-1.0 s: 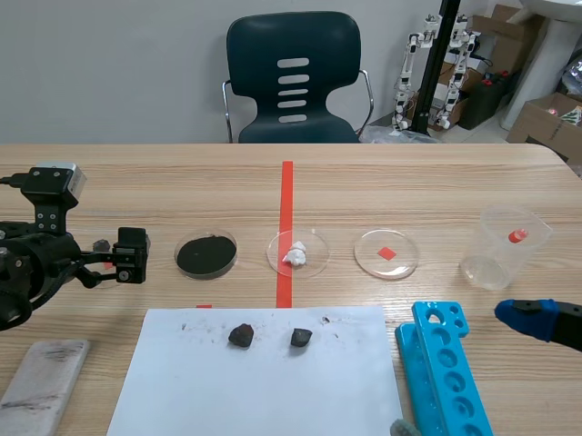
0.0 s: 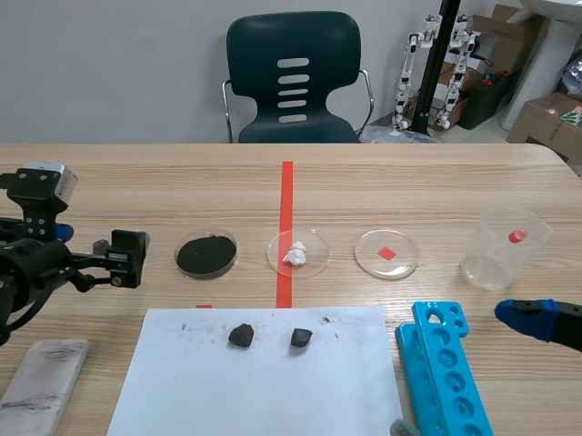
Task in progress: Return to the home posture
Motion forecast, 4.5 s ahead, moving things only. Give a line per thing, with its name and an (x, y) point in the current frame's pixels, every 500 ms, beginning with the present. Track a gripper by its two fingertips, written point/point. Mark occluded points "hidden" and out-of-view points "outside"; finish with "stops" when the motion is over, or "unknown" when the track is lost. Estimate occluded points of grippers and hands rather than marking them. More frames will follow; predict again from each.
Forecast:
robot's left gripper: (71, 232)/(138, 237) (93, 253)/(144, 301) (69, 316)/(127, 370) (36, 323)/(99, 371) (37, 320)/(99, 367) (39, 323)/(101, 377) stops

